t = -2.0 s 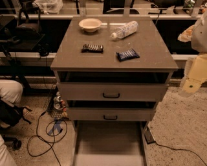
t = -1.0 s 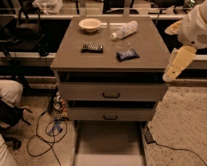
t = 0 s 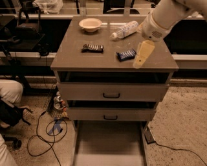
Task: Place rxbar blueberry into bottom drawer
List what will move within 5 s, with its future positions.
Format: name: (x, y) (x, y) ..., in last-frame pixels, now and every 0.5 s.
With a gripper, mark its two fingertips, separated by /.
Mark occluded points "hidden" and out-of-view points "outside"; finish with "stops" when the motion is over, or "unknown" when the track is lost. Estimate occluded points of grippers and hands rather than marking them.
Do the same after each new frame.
blue rxbar blueberry snack bar: (128, 55) (128, 55) (128, 55) (128, 55) (128, 55) (128, 55) (128, 55) (128, 56) (127, 57) (128, 53) (132, 47)
robot gripper with yellow fingers: (136, 66)/(136, 57) (133, 66)/(133, 56) (130, 66)/(130, 54) (132, 65)/(132, 53) (131, 65)/(131, 53) (129, 65)/(129, 53) (128, 66)/(127, 53) (127, 65)/(127, 53) (126, 62)/(126, 54) (127, 56)/(127, 50) (131, 51)/(130, 45)

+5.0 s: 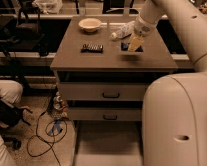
blue rxbar blueberry snack bar: (132, 47) (141, 51) (150, 65) (150, 85) (149, 91) (143, 108) (133, 127) (128, 137) (125, 142) (124, 145) (122, 148)
robot gripper with yellow fingers: (131, 51)/(130, 45) (140, 55)/(139, 48) (149, 68)/(148, 60) (149, 88)/(148, 81) (147, 95)/(147, 87) (141, 110)/(141, 104) (132, 129)/(132, 124) (127, 137)/(127, 133) (124, 142)/(125, 138) (122, 145)/(123, 141) (120, 148)/(121, 145)

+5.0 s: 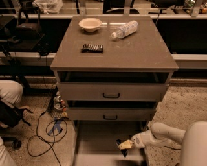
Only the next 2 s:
blue rxbar blueberry snack bar: (122, 148) (118, 151) (114, 152) (112, 156) (112, 156)
robot gripper with yellow fingers: (120, 148)/(121, 145) (116, 150)/(117, 147) (112, 151)/(113, 148) (111, 149)/(111, 147) (116, 148)/(116, 146)

